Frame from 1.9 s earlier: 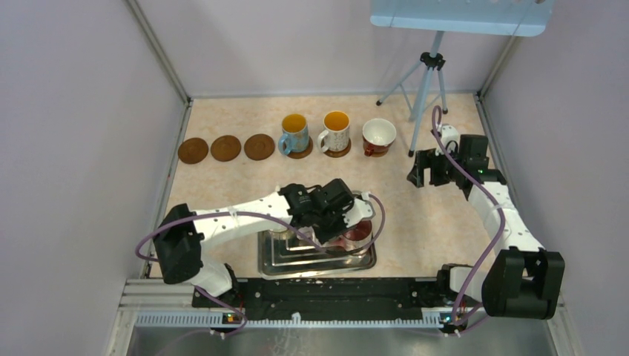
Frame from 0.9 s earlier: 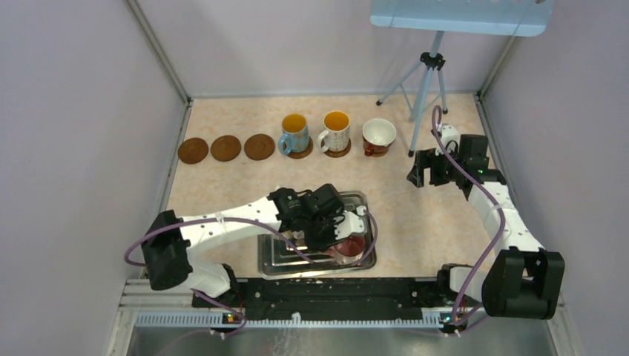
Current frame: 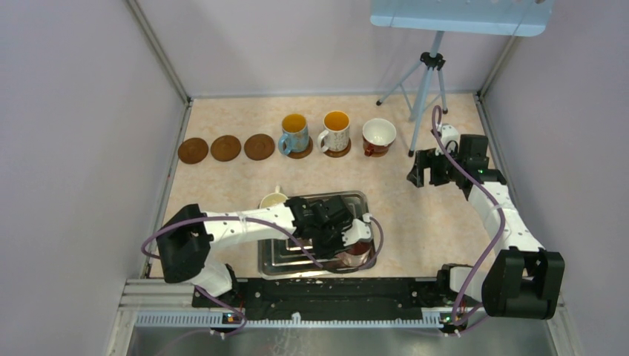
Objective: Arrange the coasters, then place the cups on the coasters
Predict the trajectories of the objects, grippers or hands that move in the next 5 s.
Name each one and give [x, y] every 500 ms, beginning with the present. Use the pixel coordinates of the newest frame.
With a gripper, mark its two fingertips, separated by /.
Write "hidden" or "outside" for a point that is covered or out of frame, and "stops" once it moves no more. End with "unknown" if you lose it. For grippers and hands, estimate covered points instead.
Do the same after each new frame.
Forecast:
pink patterned mug: [354, 253] [355, 253] [351, 225] [350, 177] [260, 114] [236, 113] [236, 122] [253, 132] [257, 134] stops
robot's left gripper: [330, 253]/[331, 258] [331, 251]/[332, 256] [329, 234]/[331, 238] [332, 191]/[334, 194] [251, 129]/[254, 131] [197, 136]/[201, 137] [229, 138]/[232, 139] [240, 146]/[243, 148] stops

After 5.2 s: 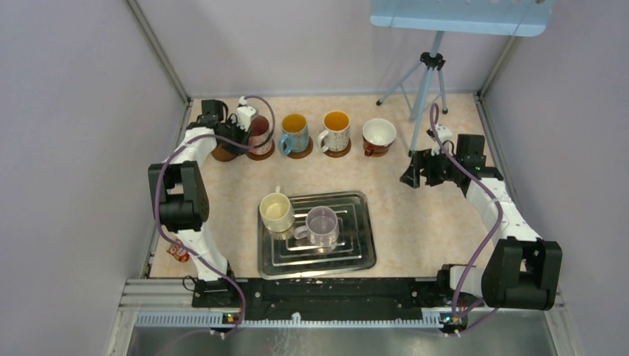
lavender mug: [320, 226] [320, 226] [320, 226] [320, 226] [321, 226] [323, 226] [326, 226] [329, 219] [311, 183] [246, 106] [207, 108]
robot's left gripper: [244, 149]/[247, 151] [233, 147]/[244, 153] [230, 134]/[245, 145] [296, 195]/[300, 215] [295, 223]/[298, 241] [300, 231]/[302, 245] [307, 233]/[308, 239] [311, 229]/[312, 233] [314, 179]/[316, 183] [242, 111]/[245, 113] [192, 126]/[196, 127]

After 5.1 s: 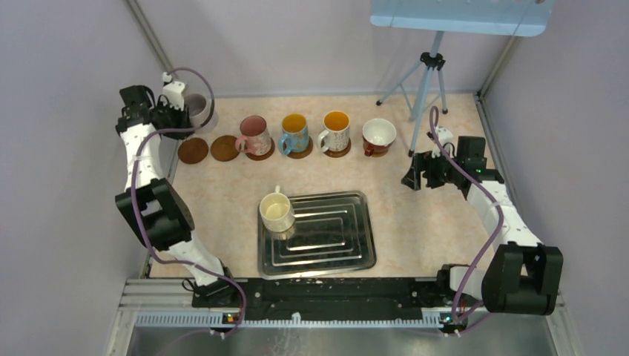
lavender mug: [200, 113] [211, 133] [218, 141] stops
robot's left gripper: [191, 129]/[194, 130] [202, 145]/[205, 147] [208, 153]/[211, 155] [210, 153]/[212, 154] [211, 152]/[214, 153] [208, 149]/[213, 152] [205, 144]/[215, 152] [201, 133]/[213, 150] [278, 156]/[280, 167] [285, 176]/[286, 181] [269, 188]/[270, 193]

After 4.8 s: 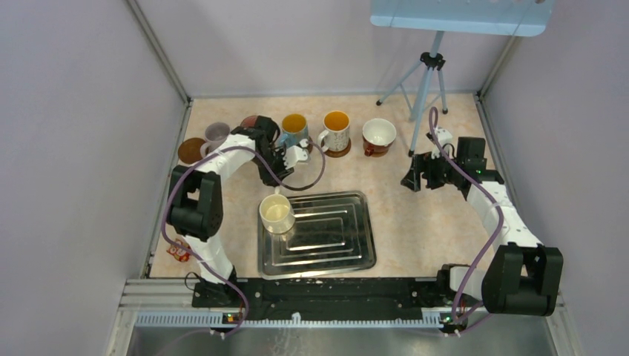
pale yellow mug: [276, 213] [276, 213] [276, 213] [276, 215] [276, 218] [276, 220] [276, 221] [278, 221] [280, 219] [255, 158] [202, 123]
robot's left gripper: [277, 182]/[278, 186] [269, 183]/[271, 189] [284, 181]/[286, 188] [269, 187]/[270, 193] [257, 201]/[259, 207] [236, 188]/[241, 205] [253, 205]/[251, 225] [262, 218]/[261, 227] [264, 220]/[264, 223] [252, 168]/[254, 170] [190, 130]/[193, 131]

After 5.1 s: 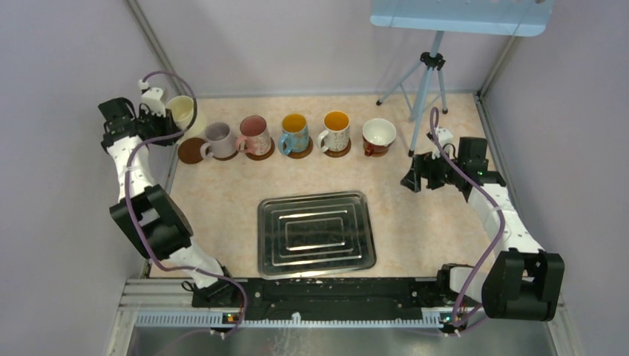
pale yellow mug: [184, 116] [183, 126] [184, 133] [187, 140] stops
robot's left gripper: [180, 131]/[183, 132] [172, 138]/[176, 138] [176, 146]/[179, 147] [179, 151]/[182, 152] [178, 151]/[181, 152] stops

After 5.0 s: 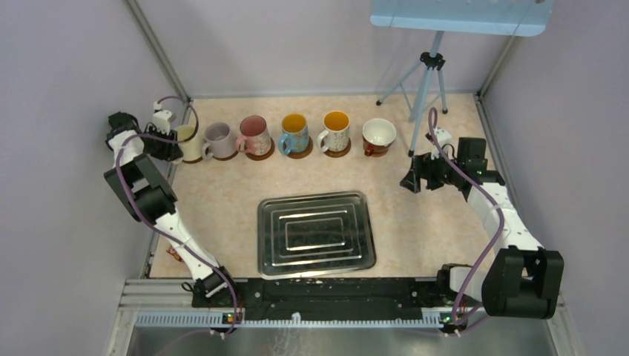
robot's left gripper: [174, 152]/[182, 155] [171, 152]/[183, 156] [164, 151]/[179, 157] [162, 159]/[174, 164] [162, 160]/[172, 164] [161, 159]/[173, 164] [163, 159]/[173, 162] [163, 159]/[170, 161] [162, 157]/[173, 161] [166, 156]/[174, 159] [162, 153]/[178, 158]

